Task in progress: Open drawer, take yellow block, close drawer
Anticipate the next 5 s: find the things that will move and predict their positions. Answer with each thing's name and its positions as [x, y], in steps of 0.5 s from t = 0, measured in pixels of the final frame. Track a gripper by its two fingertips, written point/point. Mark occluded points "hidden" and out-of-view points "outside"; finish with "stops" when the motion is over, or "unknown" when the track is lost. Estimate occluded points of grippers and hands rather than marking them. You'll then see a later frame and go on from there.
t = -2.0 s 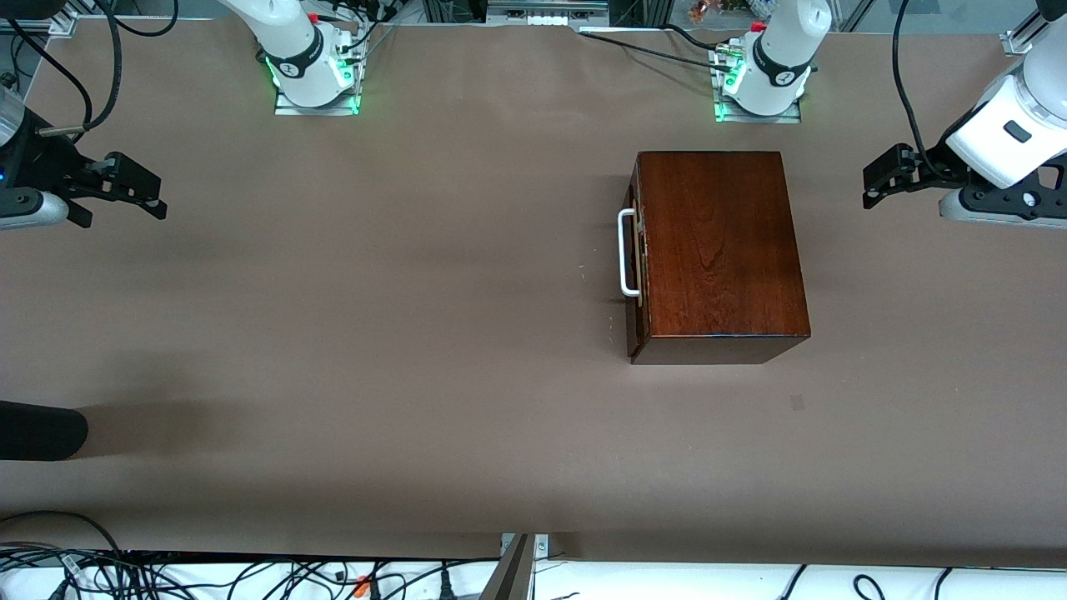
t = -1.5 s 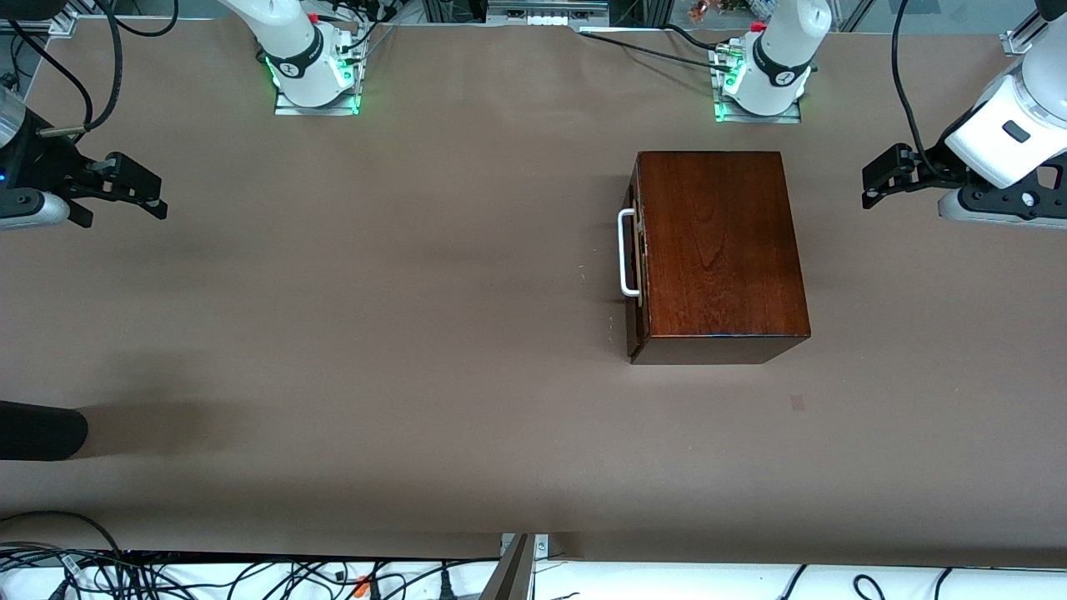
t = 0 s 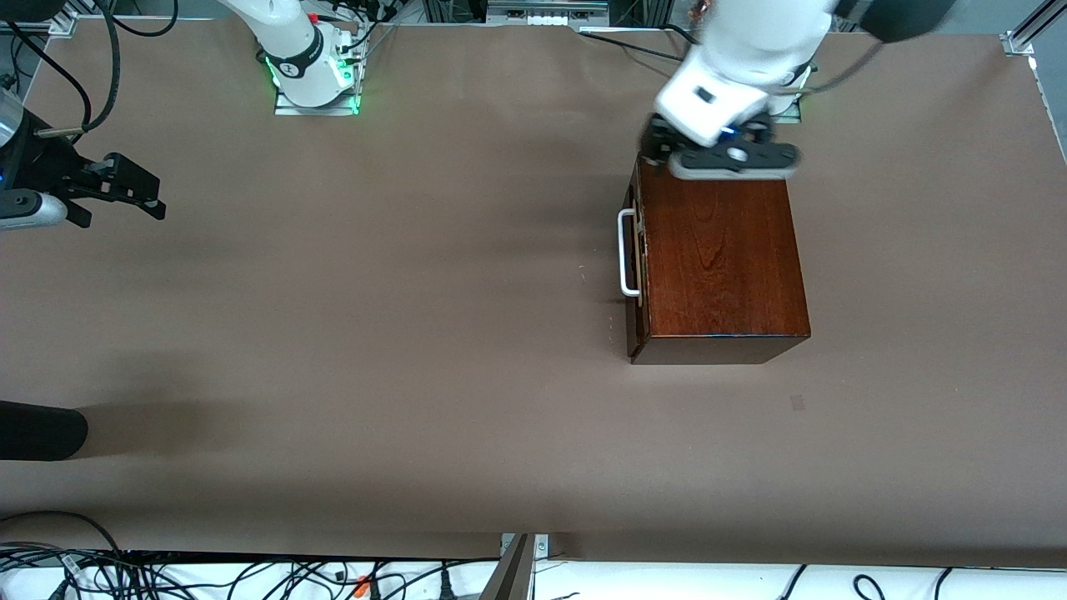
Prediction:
wooden drawer with white handle: [704, 253] [704, 253] [704, 253] [704, 253] [704, 253] [704, 253] [704, 253] [704, 253] [702, 253] [691, 253] [682, 253]
robot's left gripper: [656, 170]/[721, 170] [582, 167]/[641, 163] [578, 209]/[632, 206] [577, 228]/[627, 226] [577, 239]/[624, 238] [583, 247]/[629, 247] [583, 256]/[629, 253] [583, 259]/[628, 256] [578, 259]/[623, 257] [566, 256]/[611, 254] [559, 258]/[604, 254]

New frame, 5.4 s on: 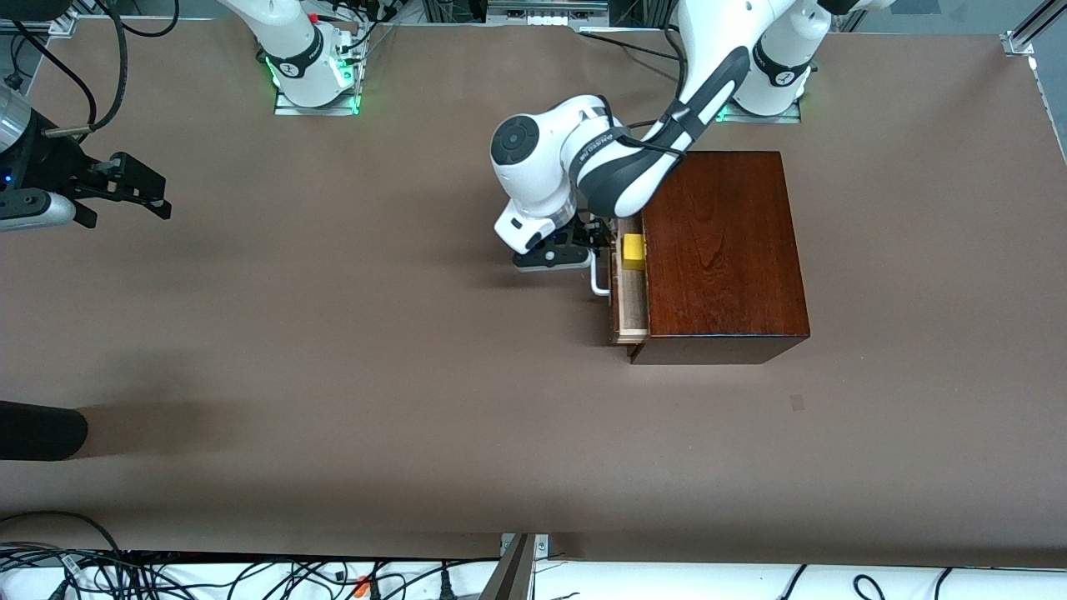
wooden drawer with white handle: [675, 253] [661, 253] [650, 253] [633, 253] [619, 253] stops
yellow block: [637, 252] [623, 252] [612, 252] [594, 252] [581, 252] stops
robot's left gripper: [549, 254]/[594, 251] [538, 248]/[584, 246] [524, 248]/[569, 245] [511, 248]/[556, 245] [491, 243]/[536, 242] [502, 225]/[554, 223] [630, 223]/[693, 221] [740, 258]/[803, 254] [831, 239]/[897, 242] [861, 211]/[929, 218] [858, 210]/[925, 218]
robot's right gripper: [97, 221]/[165, 214] [96, 221]/[165, 214] [96, 221]/[165, 214] [96, 221]/[165, 214] [100, 221]/[168, 213] [103, 223]/[171, 215] [135, 221]/[202, 206] [261, 214]/[319, 182] [403, 208]/[445, 166] [512, 245]/[536, 199] [556, 258]/[567, 214]

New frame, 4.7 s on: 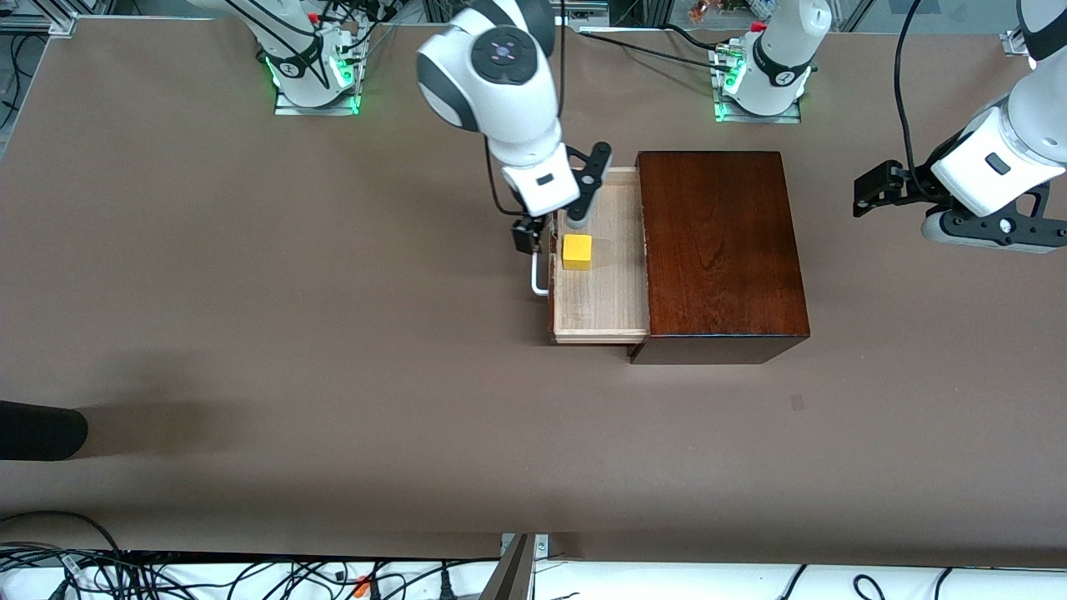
yellow block: [577, 252] [577, 252] [577, 252] [577, 252] [577, 252] [576, 250] [557, 242] [507, 228] [403, 244] [328, 273] [302, 297]
robot's left gripper: [857, 210]/[925, 218] [857, 210]/[925, 218] [855, 209]/[923, 217] [854, 209]/[922, 217] [854, 209]/[922, 217] [855, 209]/[923, 217] [859, 209]/[927, 217] [852, 209]/[921, 218] [788, 200]/[854, 218] [681, 192]/[740, 222] [565, 163]/[606, 207]
robot's right gripper: [538, 251]/[557, 206] [560, 259]/[568, 216] [570, 258]/[574, 216] [576, 267]/[579, 226] [575, 267]/[577, 234] [575, 264]/[576, 240] [569, 248]/[572, 222] [517, 230]/[526, 201] [367, 258]/[390, 227] [288, 283]/[316, 257] [273, 301]/[300, 280]

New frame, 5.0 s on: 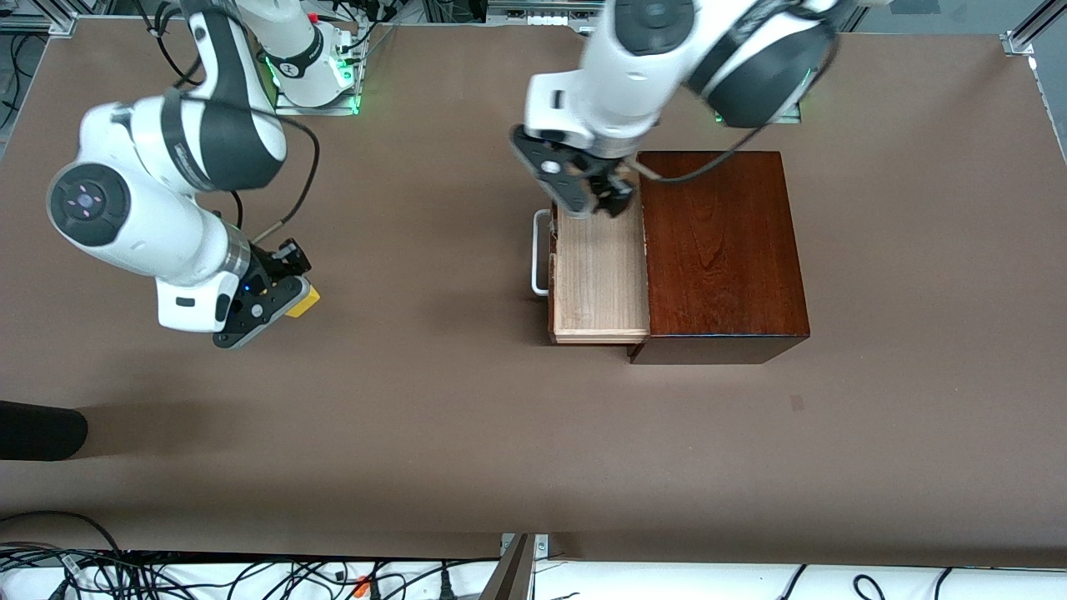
wooden drawer with white handle: [615, 253] [615, 253] [615, 253] [615, 253] [615, 253] [616, 253] [619, 253] [640, 253] [661, 253] [693, 253] [704, 253]
robot's left gripper: [560, 163]/[599, 207] [529, 185]/[542, 234] [540, 216]/[535, 262] [540, 225]/[533, 269] [537, 224]/[529, 268] [545, 225]/[538, 269] [548, 226]/[543, 270] [561, 226]/[556, 271] [590, 230]/[588, 276] [621, 234]/[622, 281] [636, 235]/[638, 281]
robot's right gripper: [274, 303]/[301, 282] [256, 309]/[282, 296] [276, 298]/[302, 291] [295, 295]/[320, 291] [298, 296]/[323, 294] [288, 304]/[325, 300] [217, 328]/[269, 318] [167, 265]/[225, 255] [123, 222]/[187, 210] stops

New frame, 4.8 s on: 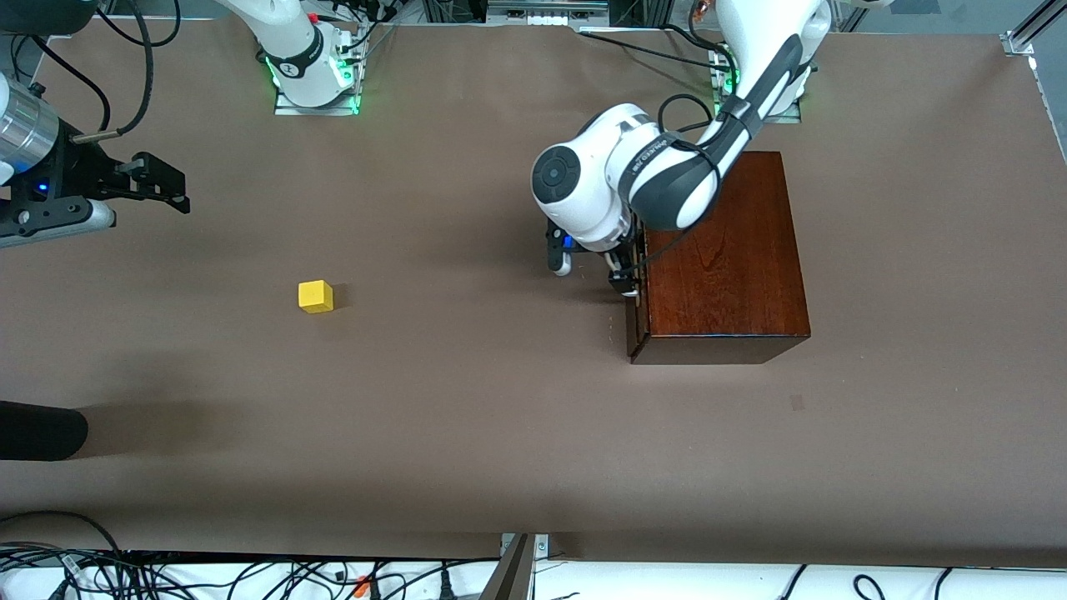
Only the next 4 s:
robot's left gripper: [633, 235]/[634, 281] [631, 234]/[634, 280] [562, 211]/[583, 249] [596, 180]/[645, 207] [751, 213]/[822, 228] [838, 234]/[907, 239] [848, 222]/[916, 227] [848, 222]/[915, 226] unknown

